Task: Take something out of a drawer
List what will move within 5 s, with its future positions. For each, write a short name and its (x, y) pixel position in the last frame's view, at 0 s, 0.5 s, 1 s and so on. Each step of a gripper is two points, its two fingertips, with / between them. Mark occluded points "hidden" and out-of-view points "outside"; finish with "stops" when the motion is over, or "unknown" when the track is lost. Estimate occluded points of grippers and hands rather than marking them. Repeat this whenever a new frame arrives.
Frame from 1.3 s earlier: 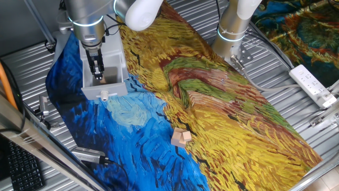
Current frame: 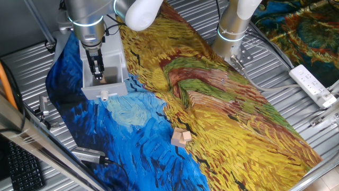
small wooden block: (102, 79) (102, 79) (102, 79) (102, 79) (102, 78) (101, 76) (101, 72) (103, 67) (111, 65) (120, 65) (120, 65)
gripper: (99, 79)/(98, 72) (100, 79)/(99, 73) (100, 80)/(98, 73) (100, 80)/(98, 72) (99, 79)/(98, 73) (99, 77)/(98, 74) (98, 74)/(98, 70) (102, 68)/(101, 65) (112, 67)/(111, 64) (118, 68)/(117, 64) (118, 68)/(117, 65)

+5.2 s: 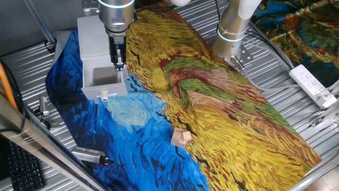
small wooden block: (120, 66) (119, 65) (120, 65) (121, 64) (122, 64) (122, 64) (128, 68) (137, 76) (143, 84) (146, 90) (147, 94)
gripper: (118, 69)/(117, 65) (118, 68)/(117, 65) (118, 68)/(117, 65) (119, 68)/(117, 65) (119, 67)/(117, 64) (119, 68)/(117, 65) (125, 74)/(124, 71) (133, 82)/(132, 79) (139, 91)/(138, 88) (141, 95)/(140, 91) (144, 97)/(142, 94)

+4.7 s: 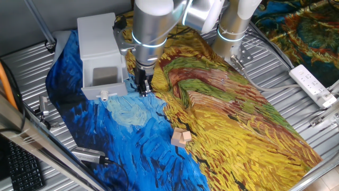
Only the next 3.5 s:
small wooden block: (146, 92) (148, 95) (150, 99) (151, 101) (152, 101) (160, 107) (163, 109) (163, 109)
gripper: (142, 95)/(140, 92) (144, 97)/(143, 94) (147, 100)/(146, 97) (148, 102)/(147, 99) (148, 102)/(147, 99) (149, 105)/(145, 96) stops

